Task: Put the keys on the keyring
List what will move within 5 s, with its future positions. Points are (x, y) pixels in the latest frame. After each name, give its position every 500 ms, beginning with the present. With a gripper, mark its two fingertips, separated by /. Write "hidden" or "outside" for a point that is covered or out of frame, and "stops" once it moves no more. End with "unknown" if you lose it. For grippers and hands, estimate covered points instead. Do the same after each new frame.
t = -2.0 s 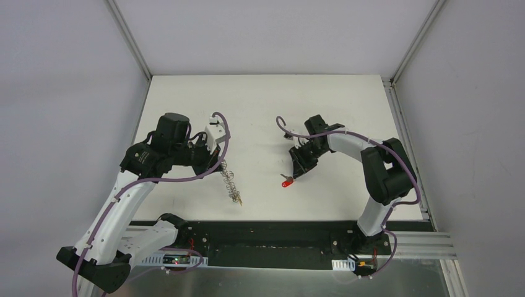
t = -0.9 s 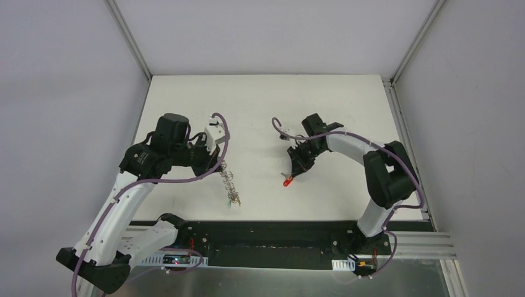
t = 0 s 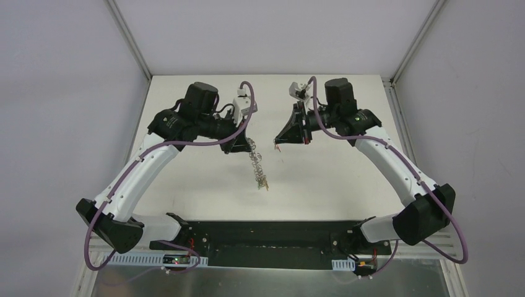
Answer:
key with red tag: (276, 146) (273, 146) (270, 145) (268, 144) (266, 143) (266, 148) (266, 150) (267, 147) (265, 146) (264, 149) (263, 151)
robot's right gripper: (275, 141)/(275, 141) (272, 137)/(272, 137) (268, 139)/(268, 139) (266, 137)/(266, 137) (263, 137)/(263, 137) (262, 140)/(262, 140) (263, 146)/(263, 146) (266, 140)/(266, 140) (264, 140)/(264, 140) (262, 145)/(262, 145) (261, 144)/(261, 144)

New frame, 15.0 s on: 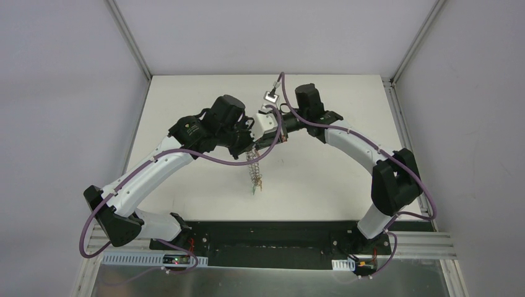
key with red tag: (257, 153) (257, 154) (257, 155) (258, 159) (259, 159) (262, 159) (267, 155) stops
large metal keyring with small rings and keys: (253, 168) (255, 167) (254, 167) (255, 170) (256, 170) (258, 170) (263, 167) stops
robot's left gripper: (252, 149)/(252, 149) (252, 149)/(252, 149) (253, 150)/(253, 150) (253, 153)/(253, 153) (255, 152)/(255, 152) (257, 151)/(257, 151) (264, 148)/(264, 148) stops
robot's right gripper: (256, 147)/(256, 147) (256, 148)/(256, 148) (256, 148)/(256, 148) (256, 154)/(256, 154) (257, 154)/(256, 154) (268, 143)/(268, 142) (270, 144)/(269, 142) (269, 148)/(269, 146) (267, 148)/(267, 147) stops

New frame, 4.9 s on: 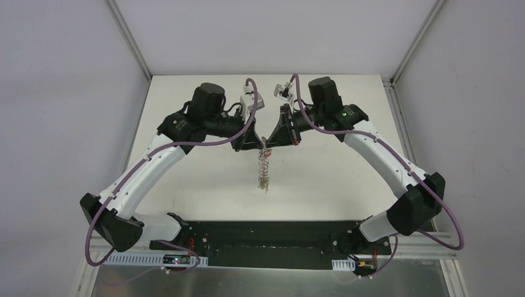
key with red tag: (267, 153) (268, 153) (266, 155) (266, 158) (266, 160) (266, 161) (267, 167) (267, 167) (266, 155) stops
large metal keyring with small rings and keys: (263, 164) (262, 163) (263, 165) (263, 165) (263, 166) (263, 165) (265, 170) (266, 175) (265, 171) stops
robot's left gripper: (264, 145)/(264, 145) (263, 144)/(263, 144) (262, 141)/(263, 145) (263, 144)/(264, 149) (262, 145)/(262, 149) (264, 144)/(264, 146) (266, 150)/(266, 151) (264, 152)/(264, 152) (241, 155)/(242, 159) (213, 153)/(223, 170) (211, 157)/(221, 173)
robot's right gripper: (266, 145)/(266, 145) (266, 145)/(266, 145) (266, 147)/(266, 147) (266, 148)/(266, 148) (266, 150)/(266, 150) (266, 150)/(266, 150) (267, 151)/(267, 151) (271, 152)/(271, 152) (275, 159)/(277, 153) (258, 152)/(264, 145) (256, 152)/(260, 145)

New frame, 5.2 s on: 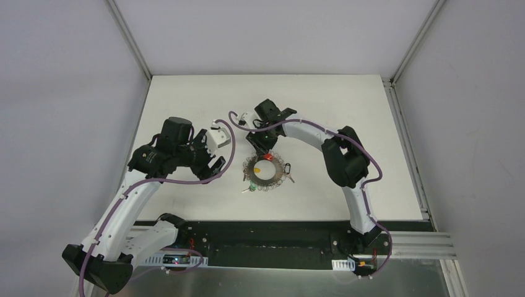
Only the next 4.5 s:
key with red tag: (267, 155) (267, 156) (271, 149) (273, 145) (275, 142) (284, 155) (276, 172) (272, 183) (269, 188) (269, 188)
large metal keyring with small rings and keys: (265, 171) (265, 171) (263, 166) (266, 159) (269, 153) (277, 161) (282, 170) stops
robot's left gripper: (211, 157)/(221, 173) (211, 157)/(221, 173) (210, 152)/(221, 168) (210, 135)/(224, 149) (215, 123)/(230, 135) (228, 122)/(240, 136) (220, 127)/(233, 141) (199, 126)/(216, 139) stops
robot's right gripper: (259, 154)/(263, 149) (263, 154)/(264, 153) (266, 147)/(266, 147) (266, 143)/(266, 143) (268, 139)/(268, 139) (276, 148)/(276, 148) (269, 173)/(269, 172) (267, 185)/(268, 181) (265, 183)/(269, 174) (273, 180)/(274, 174)

